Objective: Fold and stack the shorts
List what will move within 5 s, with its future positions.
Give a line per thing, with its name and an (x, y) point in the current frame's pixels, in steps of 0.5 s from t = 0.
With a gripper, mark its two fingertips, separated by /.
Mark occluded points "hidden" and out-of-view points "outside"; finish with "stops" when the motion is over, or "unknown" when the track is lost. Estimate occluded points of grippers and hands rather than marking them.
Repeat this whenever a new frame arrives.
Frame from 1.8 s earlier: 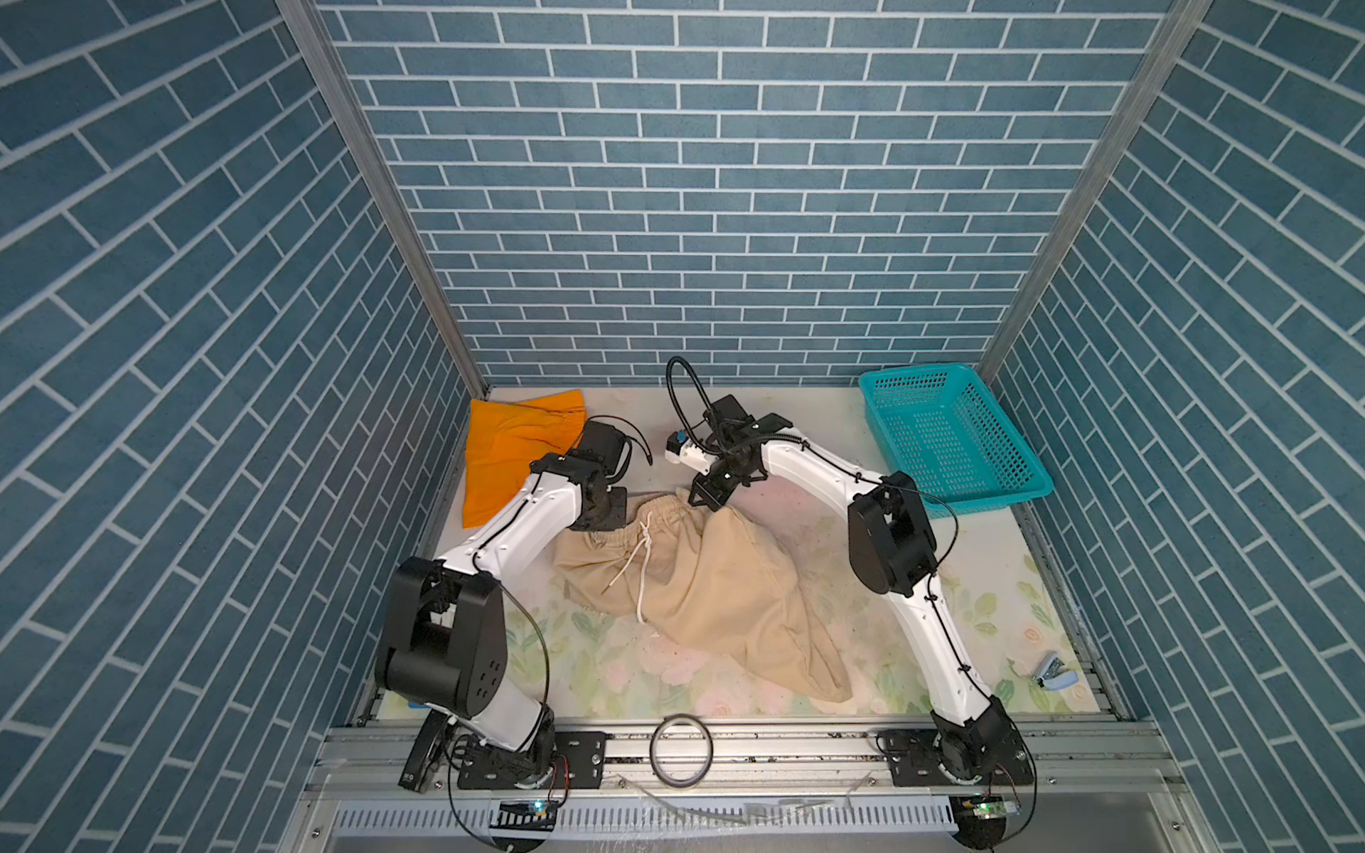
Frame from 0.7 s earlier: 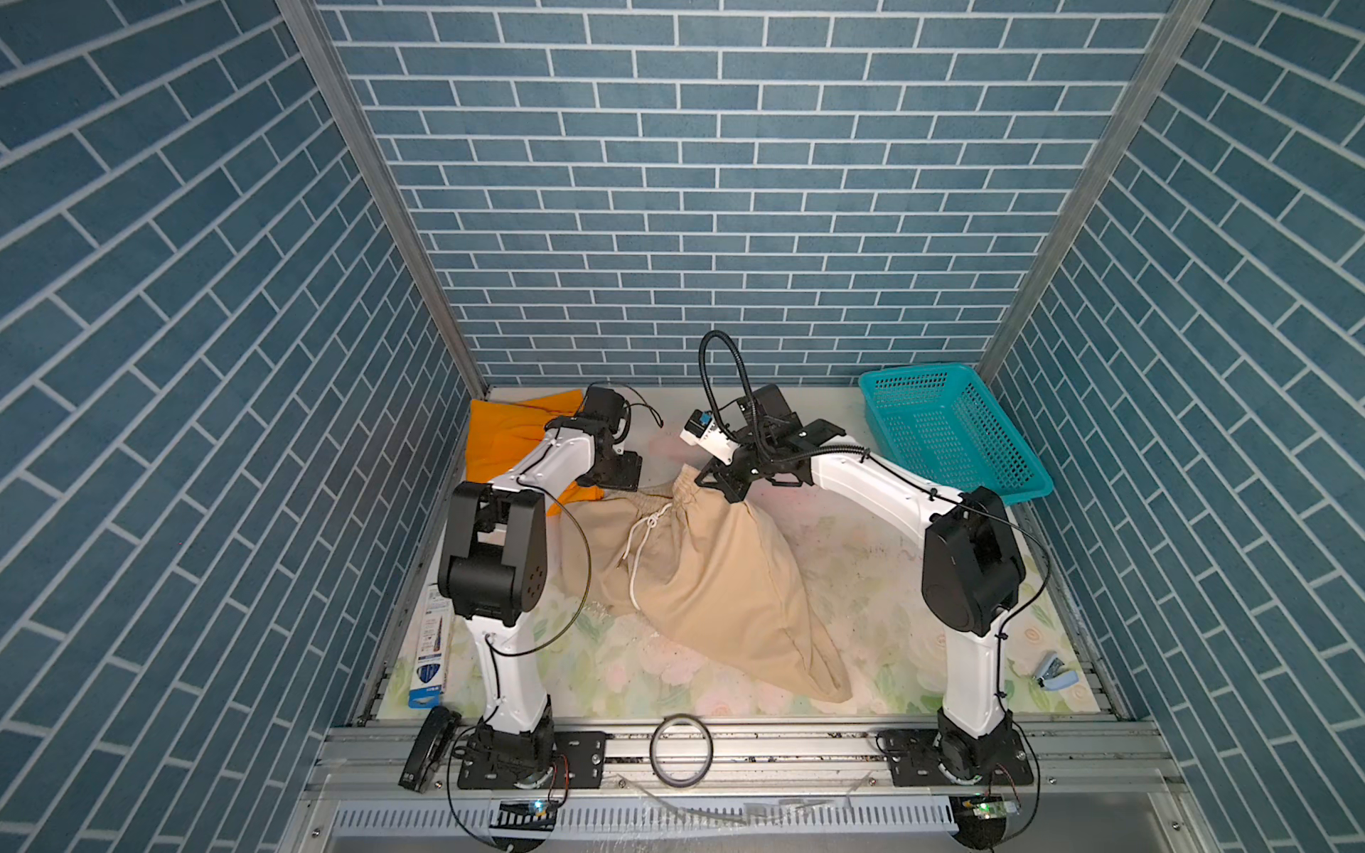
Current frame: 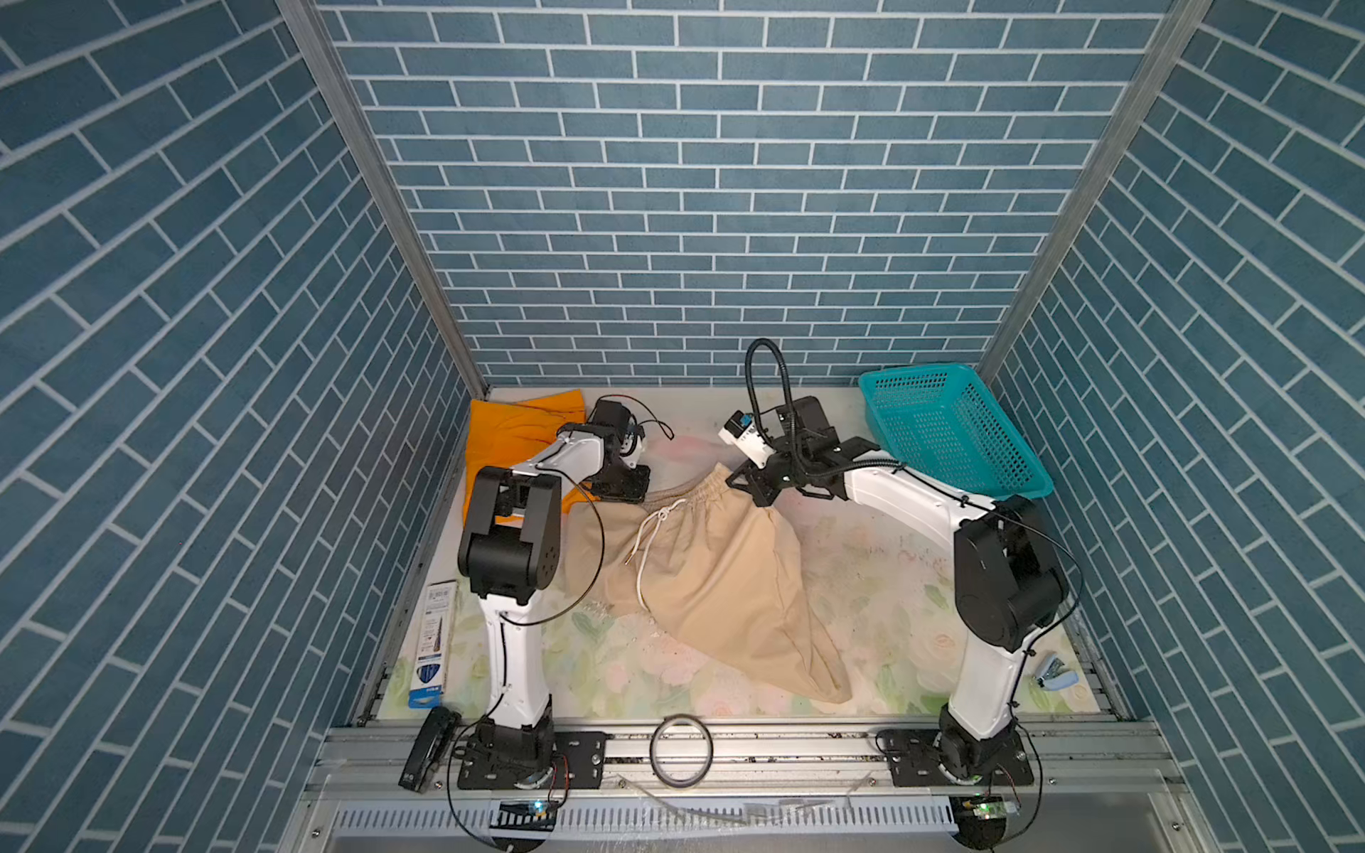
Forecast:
robot's left gripper: (634, 498)/(644, 499) (649, 516)/(676, 522) (658, 474)/(685, 482) (653, 506)/(679, 513) (666, 512)/(667, 512) (665, 454)/(665, 454) (623, 502)/(624, 502) (636, 485)/(659, 488) (661, 479)/(688, 488) (677, 484)/(685, 487) (679, 462)/(681, 462)
robot's right gripper: (729, 481)/(729, 481) (747, 488)/(748, 487) (749, 495)/(749, 495) (748, 497)/(749, 496) (750, 494)/(751, 494) (756, 470)/(756, 470) (754, 454)/(755, 454) (759, 508)/(760, 507) (755, 509)/(756, 509) (757, 505)/(758, 505) (759, 475)/(760, 474)

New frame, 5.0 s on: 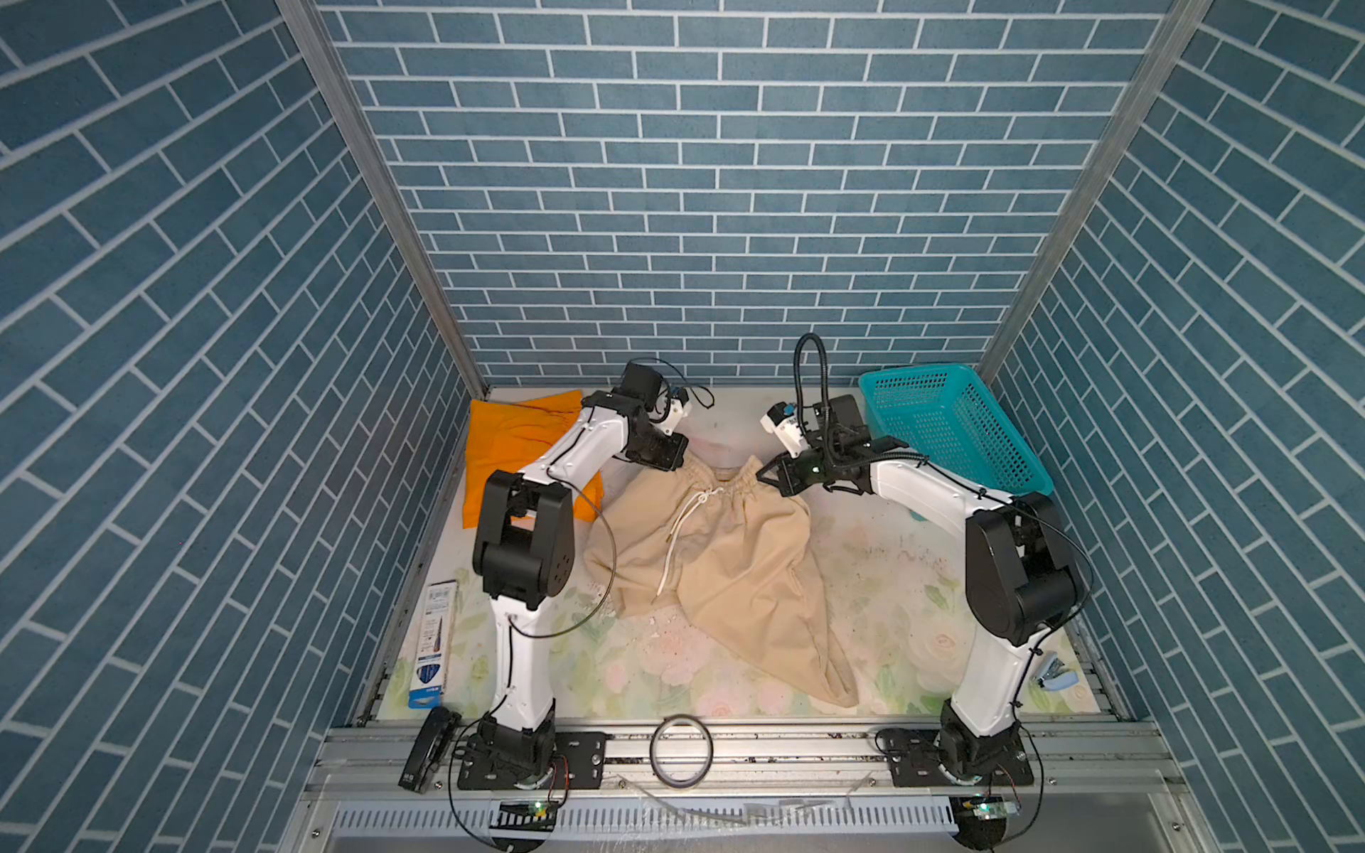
beige drawstring shorts: (729, 567) (711, 499) (703, 460) (721, 498) (736, 538) stops
robot's left gripper: (679, 462)/(681, 462) (633, 390)/(635, 391) (587, 360)/(590, 361) (614, 360)/(617, 360) (640, 413)/(642, 414) (612, 411)/(632, 414) (588, 404)/(639, 405) (562, 421)/(617, 420) (563, 435)/(617, 432) (608, 442)/(652, 449) (632, 469)/(634, 469)
robot's right gripper: (759, 475)/(760, 474) (768, 385)/(769, 385) (810, 363)/(810, 362) (812, 331)/(813, 330) (774, 399)/(774, 399) (763, 402)/(779, 400) (728, 570)/(751, 555) (723, 628)/(749, 609) (746, 606)/(747, 606) (798, 597)/(798, 597) (804, 591)/(804, 591)

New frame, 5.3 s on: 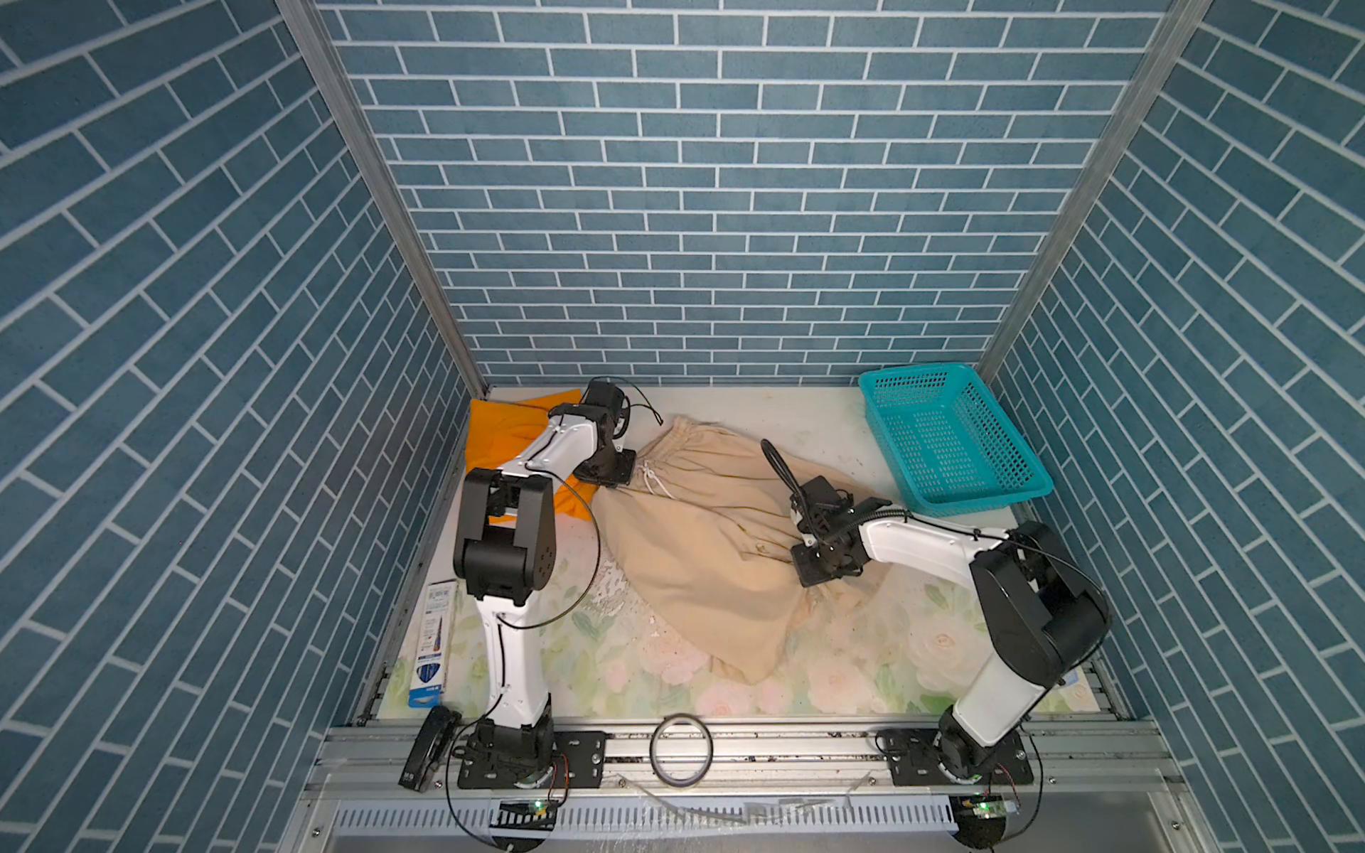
robot's left gripper: (614, 483)/(616, 483) (583, 533)/(588, 533) (557, 542)/(595, 535) (563, 573)/(607, 557) (582, 558)/(600, 551) (584, 525)/(585, 524) (565, 542)/(584, 536) (553, 558)/(596, 543) (581, 549)/(584, 548) (566, 561)/(585, 554) (557, 496)/(606, 482)
robot's right gripper: (811, 572)/(811, 572) (795, 505)/(795, 505) (798, 499)/(822, 492) (826, 612)/(854, 613) (812, 606)/(821, 606) (834, 527)/(834, 527) (828, 582)/(857, 572) (823, 567)/(852, 572) (817, 553)/(817, 553) (833, 514)/(856, 517) (828, 584)/(858, 587)

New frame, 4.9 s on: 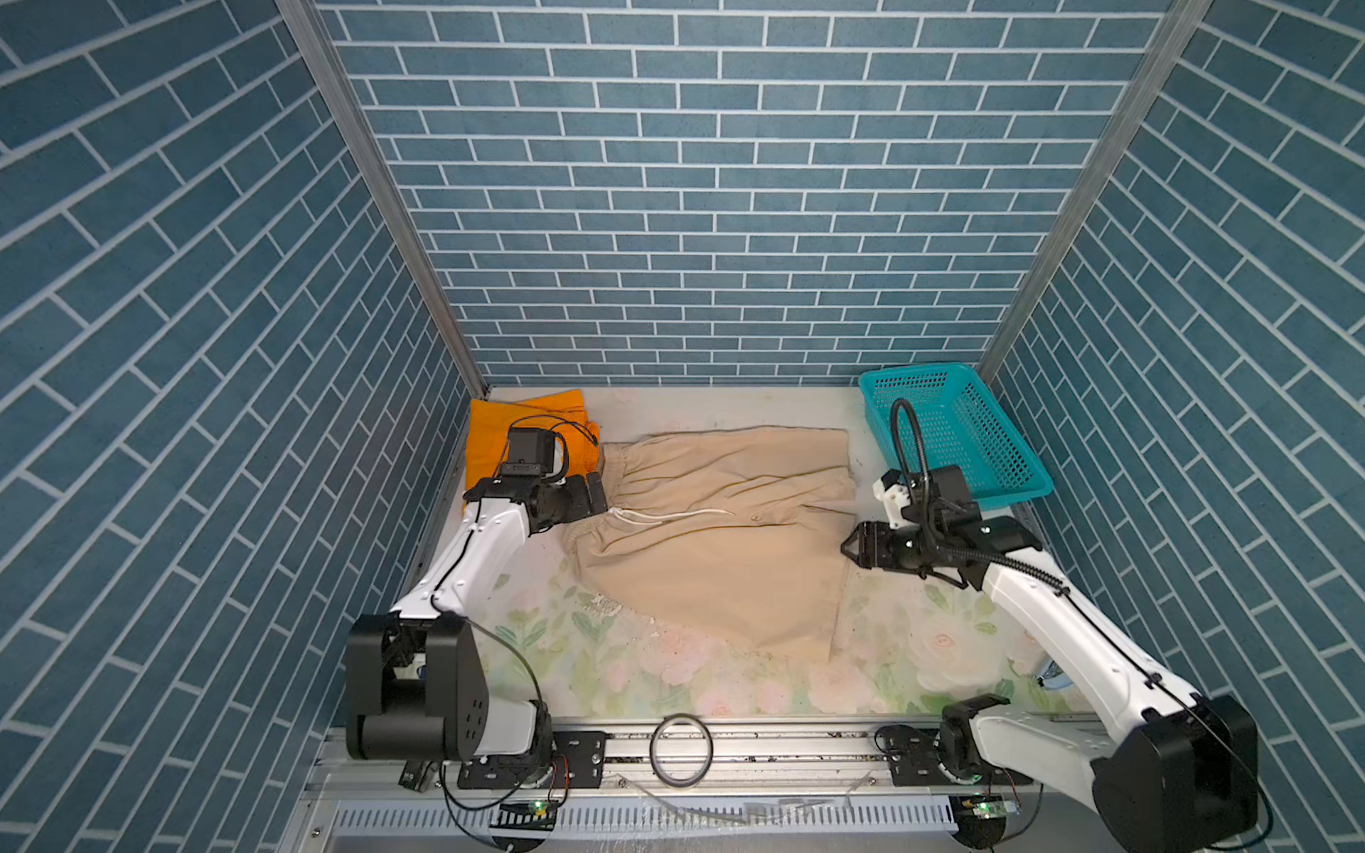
robot's left gripper: (553, 512)/(603, 497) (578, 456)/(622, 447) (606, 460)/(633, 458) (578, 474)/(624, 467) (558, 569)/(593, 550) (579, 565)/(602, 552) (584, 558)/(603, 549) (591, 561)/(592, 561) (580, 537)/(595, 531) (586, 570)/(613, 558) (610, 560)/(612, 560)
robot's right gripper: (842, 551)/(872, 555) (820, 646)/(837, 650) (842, 638)/(843, 638) (863, 629)/(863, 629) (870, 618)/(870, 619) (867, 609)/(868, 610) (866, 611)/(867, 612) (870, 605)/(870, 605) (890, 587)/(891, 587) (882, 596)/(883, 596) (879, 601)/(880, 601)

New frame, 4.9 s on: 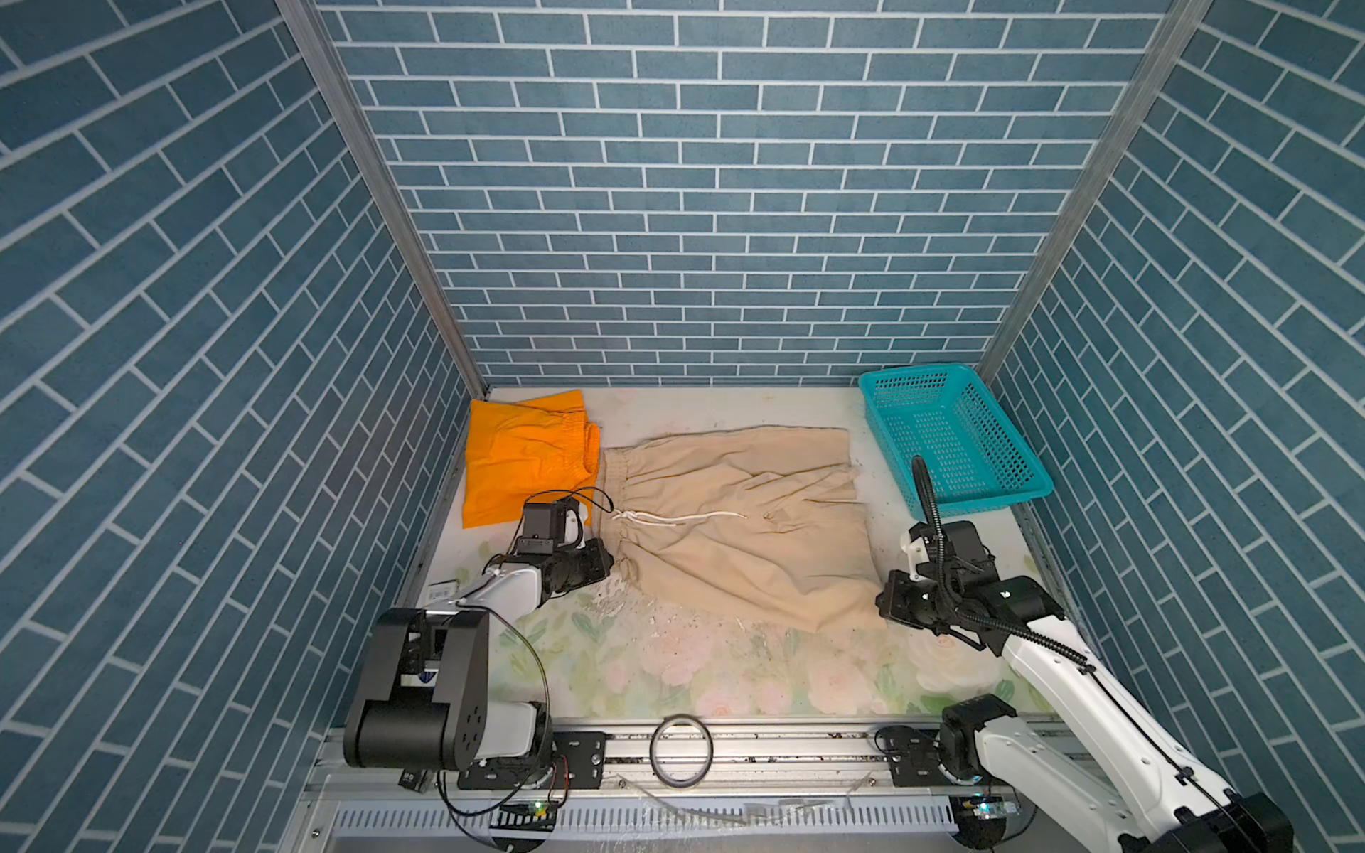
robot's left gripper: (608, 562)/(614, 561) (598, 518)/(599, 518) (587, 538)/(589, 537) (598, 550)/(600, 550) (589, 520)/(591, 520) (593, 515)/(594, 514) (595, 499)/(597, 499) (560, 479)/(606, 465) (628, 481)/(674, 475) (629, 497)/(674, 495) (611, 496)/(657, 493)
robot's right gripper: (879, 601)/(879, 601) (902, 574)/(902, 574) (921, 502)/(921, 502) (876, 453)/(876, 453) (860, 422)/(861, 422) (847, 423)/(848, 423) (840, 421)/(840, 421) (822, 412)/(840, 415) (841, 465)/(843, 466) (814, 462)/(815, 463) (797, 429)/(803, 430)

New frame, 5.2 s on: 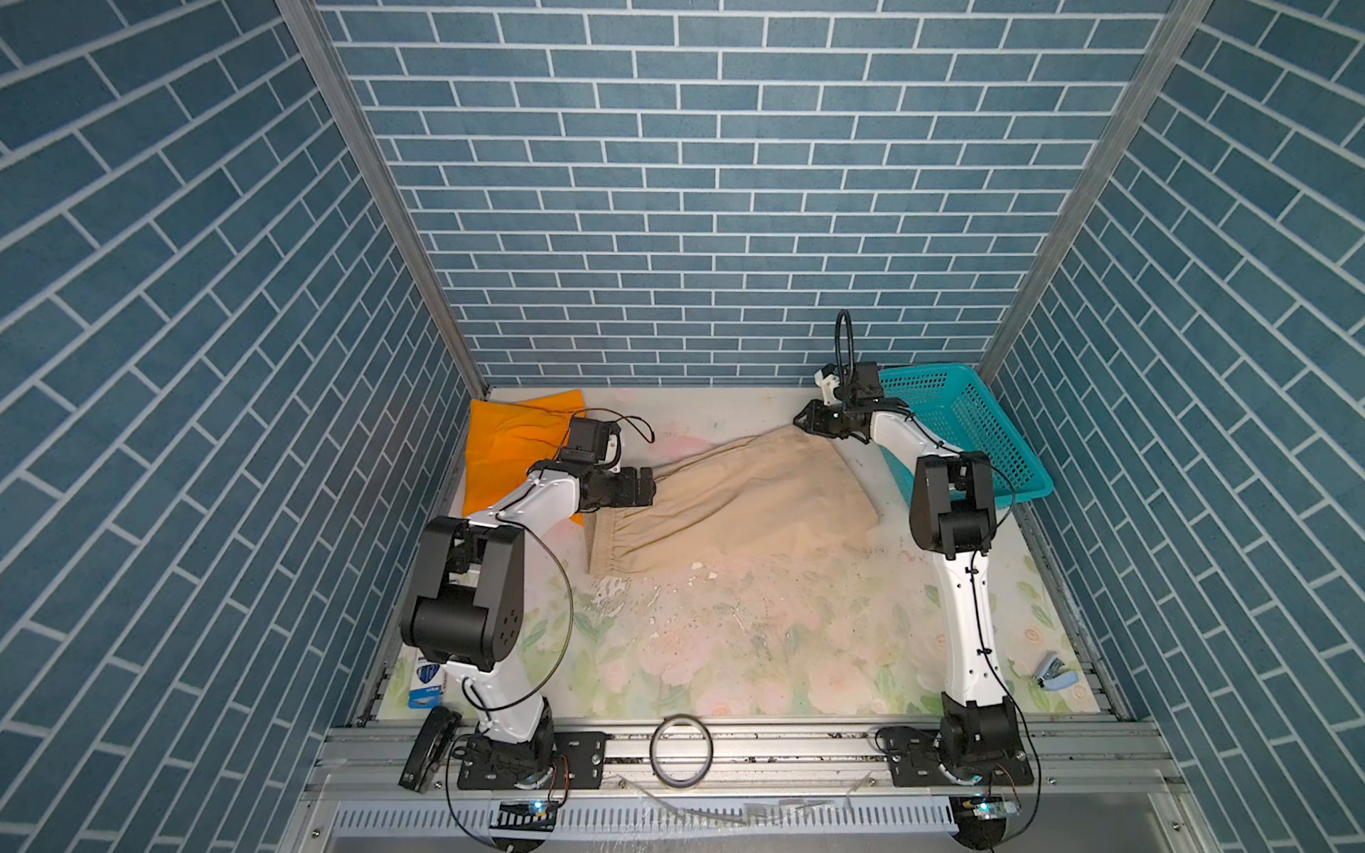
robot's left gripper: (609, 492)/(654, 489) (581, 483)/(631, 475) (582, 534)/(631, 524) (568, 561)/(610, 543) (593, 563)/(617, 549) (576, 602)/(618, 572) (619, 546)/(665, 531) (642, 519)/(688, 512) (623, 520)/(667, 508) (530, 477)/(583, 457) (493, 538)/(543, 506)
robot's right gripper: (792, 421)/(801, 423) (825, 454)/(849, 454) (789, 557)/(815, 545) (764, 555)/(788, 541) (758, 543)/(783, 529) (751, 507)/(768, 498) (720, 469)/(733, 462) (708, 466)/(725, 458) (720, 484)/(739, 469) (651, 575)/(665, 543) (618, 618)/(625, 580)

